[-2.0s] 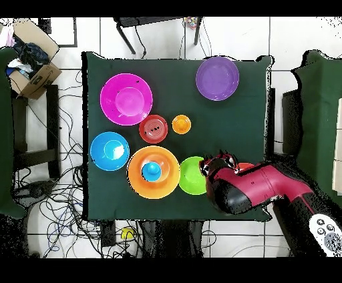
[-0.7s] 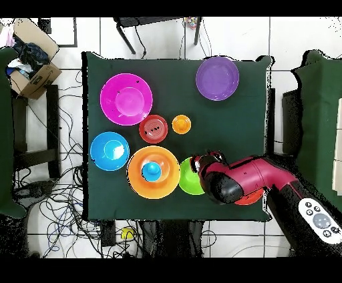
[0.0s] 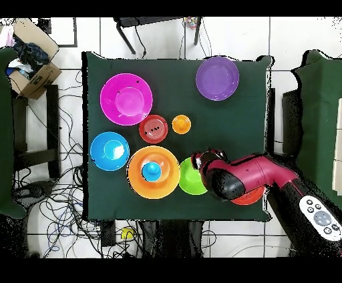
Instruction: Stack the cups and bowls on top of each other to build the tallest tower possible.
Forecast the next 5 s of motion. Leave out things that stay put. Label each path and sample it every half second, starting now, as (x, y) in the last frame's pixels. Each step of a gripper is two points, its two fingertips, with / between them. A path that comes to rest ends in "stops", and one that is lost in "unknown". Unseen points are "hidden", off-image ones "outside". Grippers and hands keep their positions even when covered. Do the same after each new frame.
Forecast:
gripper: (196, 150)/(206, 147) (191, 151)/(200, 149) (194, 159)/(203, 157) (207, 165)/(216, 161) (210, 157)/(218, 152) (204, 151)/(212, 146) (208, 151)/(217, 147) (217, 154)/(225, 150) (208, 156)/(217, 150) (202, 157)/(210, 151) (203, 160)/(211, 154)

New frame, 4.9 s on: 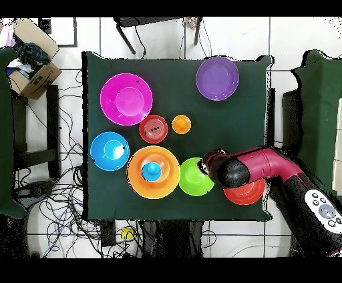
green bowl: (197, 176) (197, 176) (197, 176) (196, 178) (196, 179) (194, 181) (188, 182) (196, 178) (208, 173) (209, 166) (191, 159)
gripper: (203, 160)/(211, 154) (204, 163)/(213, 157) (199, 166)/(207, 160) (195, 165)/(202, 160) (196, 168)/(204, 162) (191, 170)/(199, 164) (196, 171)/(197, 170) (209, 167)/(209, 167) (226, 160)/(226, 160) (229, 153)/(229, 153) (206, 141)/(206, 141)

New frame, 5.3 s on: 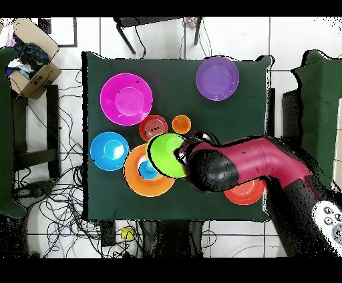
green bowl: (169, 155) (147, 158) (146, 164) (152, 167) (151, 170) (146, 170) (142, 168) (139, 168) (140, 169) stops
gripper: (188, 139)/(188, 139) (160, 138)/(160, 138) (161, 146)/(161, 146) (167, 151)/(167, 151) (165, 155)/(165, 155) (161, 156)/(161, 156) (157, 152)/(157, 152) (153, 154)/(153, 154) (154, 155)/(154, 155) stops

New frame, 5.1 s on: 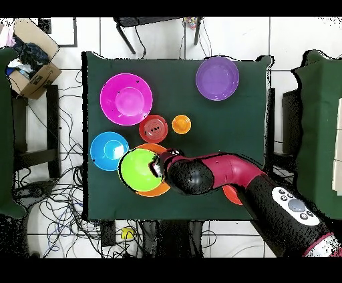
green bowl: (141, 170) (144, 172) (147, 174) (148, 174) (152, 170) stops
gripper: (156, 157)/(156, 157) (159, 159)/(159, 159) (162, 160)/(162, 160) (162, 160)/(162, 160) (157, 164)/(166, 158) (156, 164)/(166, 159) (156, 163)/(165, 157) (160, 160)/(169, 154) (162, 158)/(171, 152) (168, 157)/(178, 151) (179, 152)/(190, 146)

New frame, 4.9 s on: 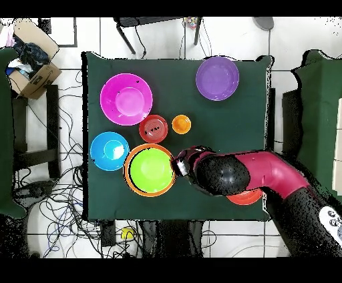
gripper: (174, 157)/(185, 151) (189, 136)/(200, 131) (205, 121)/(216, 116) (203, 122)/(213, 117) (200, 121)/(210, 116) (195, 113)/(205, 108) (188, 108)/(197, 103) (190, 110)/(200, 105) (193, 113)/(203, 108) stops

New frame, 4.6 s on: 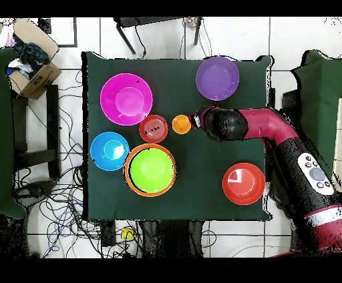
small orange cup: (181, 124) (181, 124) (181, 124) (181, 124) (181, 124) (181, 124) (180, 124) (175, 125) (174, 129) (175, 128) (182, 124)
gripper: (193, 114)/(203, 109) (191, 115)/(200, 111) (184, 115)/(193, 111) (181, 118)/(190, 113) (186, 123)/(195, 118) (187, 127)/(196, 123) (178, 128)/(186, 122) (176, 129)/(185, 124) (180, 127)/(181, 127) (180, 121)/(180, 121) (194, 117)/(194, 117)

